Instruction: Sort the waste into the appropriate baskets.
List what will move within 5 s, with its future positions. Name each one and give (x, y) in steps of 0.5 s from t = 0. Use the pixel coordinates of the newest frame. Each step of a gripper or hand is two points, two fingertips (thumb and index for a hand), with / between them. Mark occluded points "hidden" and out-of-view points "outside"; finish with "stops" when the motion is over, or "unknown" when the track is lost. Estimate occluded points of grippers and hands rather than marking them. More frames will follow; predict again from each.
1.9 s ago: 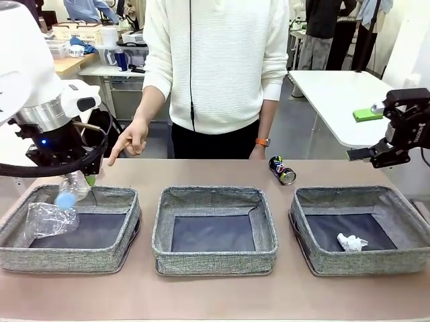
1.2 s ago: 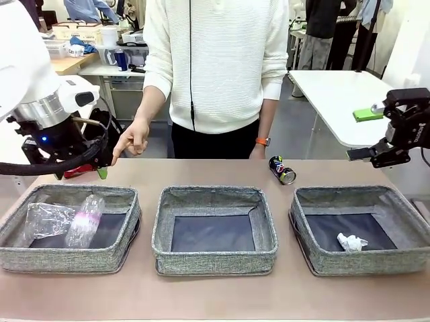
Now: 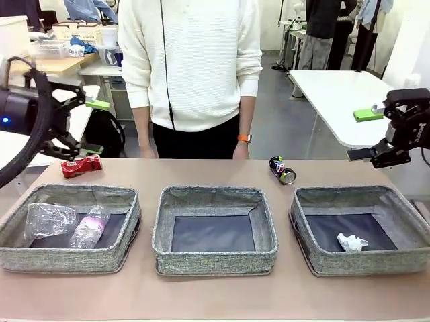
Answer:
hand on the left: (155, 166)/(149, 176) (155, 166)/(149, 176) (162, 165)/(157, 176) (161, 158)/(152, 168) (140, 142)/(119, 150) (126, 133)/(100, 141) (125, 136)/(100, 145) stops
hand on the right: (234, 163)/(238, 174) (235, 163)/(239, 174) (240, 165)/(244, 175) (244, 166)/(248, 177) stops
robot's left gripper: (110, 108)/(103, 147) (101, 111)/(94, 150) (104, 111)/(96, 150) (103, 111)/(96, 149) (103, 111)/(96, 149) (103, 111)/(96, 149) (103, 111)/(96, 149) (104, 128)/(83, 137) (81, 157)/(55, 148) (78, 163)/(55, 152) (56, 150)/(51, 132)

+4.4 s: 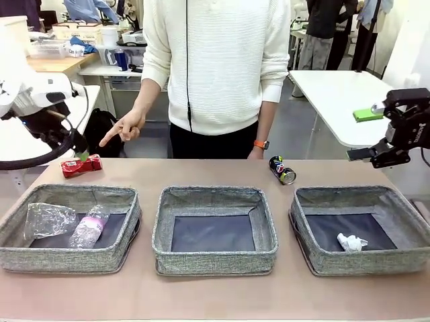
crushed red soda can: (81, 166) (81, 166) (81, 166) (81, 166) (81, 166) (81, 166) (81, 166) (80, 165) (77, 163) (73, 135) (91, 112)
hand on the left: (126, 136)/(101, 146) (125, 136)/(100, 146) (125, 136)/(100, 146) (126, 137)/(101, 147) (128, 137)/(102, 147) (129, 138)/(104, 148) (130, 138)/(105, 148) (130, 138)/(105, 148) (131, 138)/(106, 148) (156, 145)/(146, 152) (166, 158)/(164, 165)
hand on the right: (247, 167)/(251, 178) (247, 167)/(251, 178) (247, 168)/(252, 178) (248, 167)/(252, 178) (248, 167)/(252, 177) (247, 166)/(251, 177) (247, 166)/(251, 177) (247, 166)/(251, 177) (247, 166)/(251, 177) (243, 166)/(248, 177) (237, 165)/(241, 175)
robot's left gripper: (84, 156)/(59, 148) (53, 155)/(45, 137) (75, 154)/(72, 139) (76, 162)/(72, 150) (83, 166)/(80, 156) (85, 169)/(82, 160) (85, 168)/(84, 165) (85, 168)/(84, 165) (84, 166)/(83, 163) (66, 139)/(61, 140) (113, 105)/(105, 112)

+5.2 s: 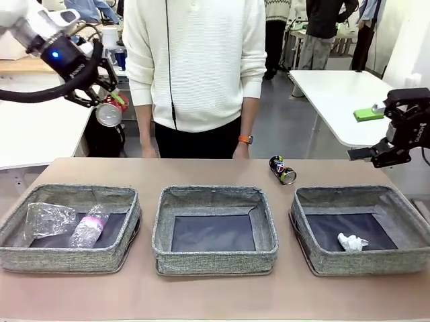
crushed red soda can: (112, 109) (110, 106) (145, 93) (169, 69) (191, 44) (201, 48) (203, 49) (202, 48) (202, 48) (203, 49) (208, 99)
hand on the left: (157, 165)/(152, 175) (158, 165)/(153, 175) (158, 165)/(153, 175) (169, 165)/(164, 175) (178, 165)/(173, 176) (179, 165)/(174, 176) (182, 162)/(176, 172) (185, 158)/(179, 168) (205, 154)/(195, 170) (214, 153)/(202, 171) (214, 154)/(201, 171)
hand on the right: (233, 164)/(237, 174) (233, 165)/(237, 176) (236, 164)/(240, 175) (243, 165)/(247, 176) (251, 167)/(255, 178) stops
robot's left gripper: (123, 106)/(115, 113) (114, 104)/(106, 112) (158, 94)/(147, 101) (186, 68)/(171, 73) (213, 48)/(197, 53) (219, 52)/(203, 57) (219, 51)/(203, 56) (219, 51)/(203, 56) (219, 51)/(203, 56) (219, 51)/(203, 56) (225, 87)/(210, 91)

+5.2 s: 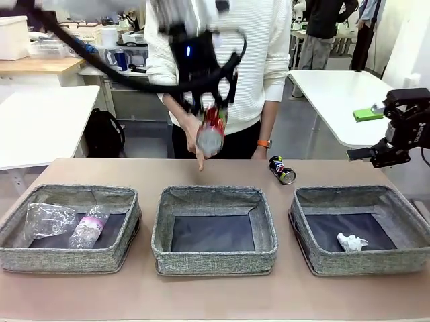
crushed red soda can: (212, 131) (217, 191) (223, 205) (237, 221) stops
hand on the left: (213, 154)/(201, 170) (213, 154)/(201, 170) (213, 154)/(201, 170) (211, 154)/(200, 169) (202, 152)/(195, 164) (181, 149)/(181, 155) (159, 165)/(155, 175) (163, 165)/(158, 175) (167, 165)/(162, 176) (171, 165)/(166, 176) (173, 165)/(168, 176)
hand on the right: (252, 166)/(256, 177) (253, 167)/(257, 177) (253, 167)/(257, 178) (252, 167)/(256, 178) (250, 166)/(254, 177) (240, 164)/(244, 175) (232, 161)/(237, 172) (235, 160)/(241, 171) (239, 159)/(246, 169) (244, 154)/(252, 164) (249, 136)/(265, 148)
robot's left gripper: (224, 128)/(211, 131) (227, 192)/(216, 194) (238, 191)/(207, 197) (239, 188)/(208, 193) (250, 182)/(214, 188) (189, 129)/(168, 150) (89, 102)/(90, 140) (77, 109)/(82, 146) (75, 105)/(80, 143) stops

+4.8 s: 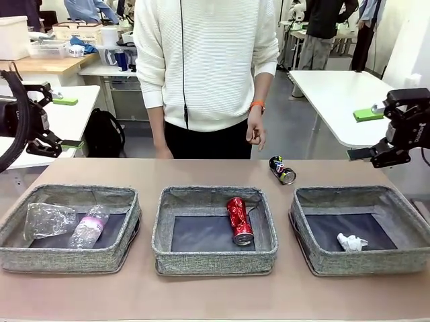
hand on the right: (249, 140)/(260, 150) (250, 131)/(273, 144) (250, 129)/(274, 143) (250, 129)/(273, 144) (249, 129)/(272, 145) (248, 128)/(272, 144) (248, 128)/(271, 144) stops
robot's right gripper: (349, 155)/(354, 117) (349, 155)/(354, 117) (348, 156)/(352, 119) (330, 139)/(306, 125) (328, 140)/(304, 126) (329, 147)/(300, 141) (309, 152)/(283, 151) (295, 171)/(273, 173) (295, 170)/(273, 173) (293, 173)/(277, 175) (289, 172)/(281, 174)

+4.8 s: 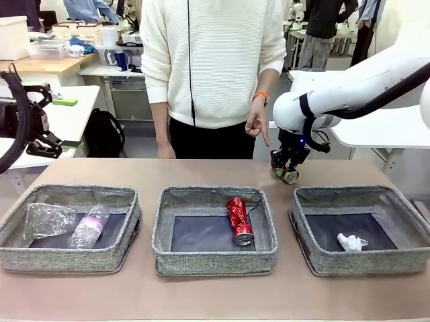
crushed black soda can: (285, 170) (286, 169) (290, 156) (308, 147) (312, 145) (254, 117) (242, 93) (230, 69) (218, 45) stops
hand on the left: (175, 165)/(171, 176) (175, 165)/(171, 176) (172, 165)/(167, 176) (160, 165)/(155, 176) (153, 165)/(148, 176) (153, 165)/(148, 176) (162, 165)/(157, 176) (171, 165)/(166, 176) (180, 165)/(175, 176) stops
hand on the right: (247, 130)/(268, 146) (248, 131)/(269, 146) (244, 130)/(261, 148) (238, 151)/(246, 164) (233, 162)/(238, 172) (234, 161)/(239, 172) (240, 163)/(245, 174) (246, 165)/(250, 175) (252, 166)/(256, 177) stops
robot's right gripper: (285, 174)/(285, 174) (290, 172)/(282, 173) (294, 157)/(285, 156) (319, 141)/(305, 138) (316, 147)/(302, 144) (257, 120)/(239, 117) (229, 98)/(207, 95) (229, 66)/(207, 63) (228, 56)/(206, 53) stops

